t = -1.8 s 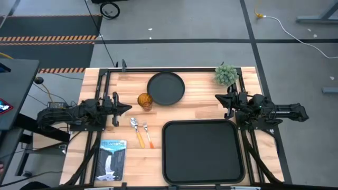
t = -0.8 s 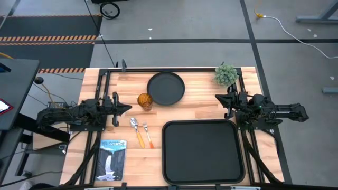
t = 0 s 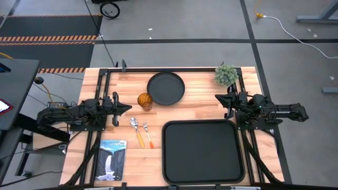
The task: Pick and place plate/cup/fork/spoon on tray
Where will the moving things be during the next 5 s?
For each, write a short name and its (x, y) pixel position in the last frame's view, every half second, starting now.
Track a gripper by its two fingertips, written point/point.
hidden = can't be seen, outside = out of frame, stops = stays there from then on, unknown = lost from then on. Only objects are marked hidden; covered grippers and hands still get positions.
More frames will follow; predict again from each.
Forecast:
robot's left gripper: (132, 107)/(132, 107) (132, 107)/(132, 107) (132, 107)/(132, 107) (132, 107)/(132, 107) (129, 102)/(129, 102) (129, 105)/(129, 105) (128, 104)/(128, 105) (128, 104)/(128, 104) (127, 98)/(127, 98) (130, 92)/(130, 92) (130, 92)/(132, 94)
robot's right gripper: (216, 96)/(216, 95) (216, 96)/(216, 95) (216, 96)/(216, 95) (216, 96)/(216, 95) (216, 96)/(216, 95) (218, 94)/(218, 94) (217, 86)/(217, 86) (204, 86)/(204, 86) (193, 85)/(193, 85) (171, 91)/(171, 91) (164, 88)/(164, 88)

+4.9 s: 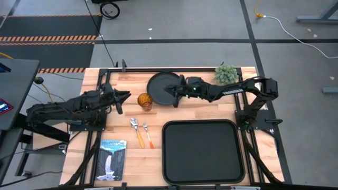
amber plastic cup: (145, 102) (145, 102) (145, 102) (149, 103) (152, 105) (155, 106) (156, 107) (157, 107) stops
robot's left gripper: (130, 92)/(131, 94) (134, 96)/(136, 98) (133, 100)/(135, 101) (141, 101)/(143, 102) (146, 104)/(147, 106) (148, 104)/(149, 106) (148, 105)/(149, 107) stops
robot's right gripper: (164, 89)/(164, 89) (164, 86)/(164, 85) (164, 88)/(164, 88) (165, 92)/(165, 92) (164, 93)/(164, 92) (163, 97)/(163, 95) (159, 101)/(159, 99) (157, 99)/(158, 97) (158, 102)/(160, 96) (160, 102)/(161, 98) (161, 103)/(162, 100)

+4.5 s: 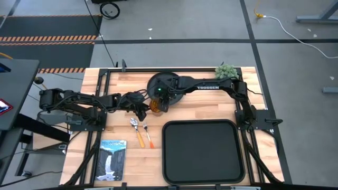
amber plastic cup: (157, 107) (158, 108) (160, 109) (162, 110) (164, 109) (170, 113) (183, 122) (200, 128) (219, 127) (229, 127) (230, 127)
robot's right gripper: (160, 102)/(161, 98) (161, 104)/(162, 100) (162, 104)/(163, 103) (162, 104)/(162, 104) (164, 102)/(164, 102) (168, 105)/(168, 105) (184, 117)/(184, 117) (201, 122)/(201, 122) (221, 123)/(221, 123) (230, 121)/(231, 121) (231, 122)/(231, 121)

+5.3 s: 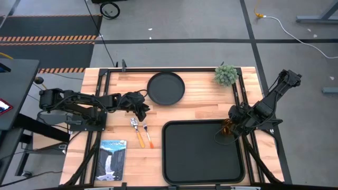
robot's right gripper: (231, 121)/(231, 121) (230, 125)/(231, 122) (231, 123)/(232, 121) (232, 121)/(233, 119) (211, 131)/(212, 128) (214, 141)/(214, 140) (224, 142)/(224, 142) (226, 138)/(226, 138) (227, 136)/(227, 135) (209, 130)/(209, 130) (185, 110)/(185, 110)

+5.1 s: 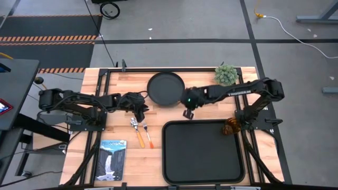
round black plate: (166, 88) (166, 88) (166, 88) (166, 88) (166, 88) (166, 88) (166, 88) (166, 88) (165, 88) (164, 90) (161, 97)
robot's left gripper: (148, 107)/(149, 109) (146, 96)/(147, 99) (142, 89)/(144, 91) (140, 87)/(143, 90) (141, 90)/(144, 92) (140, 89)/(144, 92) (144, 88)/(148, 90) (146, 88)/(151, 90) (146, 88)/(149, 90) stops
robot's right gripper: (184, 106)/(185, 106) (180, 89)/(182, 87) (181, 86)/(183, 84) (182, 83)/(184, 81) (181, 87)/(184, 85) (183, 85)/(185, 83) (183, 85)/(185, 84) (182, 86)/(184, 84) (181, 86)/(184, 84) (182, 87)/(184, 85) (184, 83)/(187, 81)

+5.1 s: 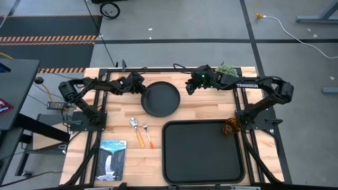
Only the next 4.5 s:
round black plate: (161, 99) (169, 110) (177, 121) (189, 140) (203, 152) (210, 155) stops
robot's left gripper: (146, 88)/(147, 88) (153, 83)/(153, 83) (165, 95)/(165, 95) (182, 117)/(182, 117) (196, 129)/(196, 129) (201, 131)/(201, 132) (201, 131)/(203, 134) (184, 130)/(185, 135) (163, 118)/(163, 122) (153, 121)/(155, 126)
robot's right gripper: (185, 83)/(187, 81) (190, 82)/(193, 80) (193, 81)/(195, 78) (197, 84)/(198, 81) (202, 84)/(203, 81) (201, 88)/(202, 84) (201, 87)/(202, 84) (201, 88)/(202, 85) (199, 91)/(200, 87) (198, 104)/(198, 100)

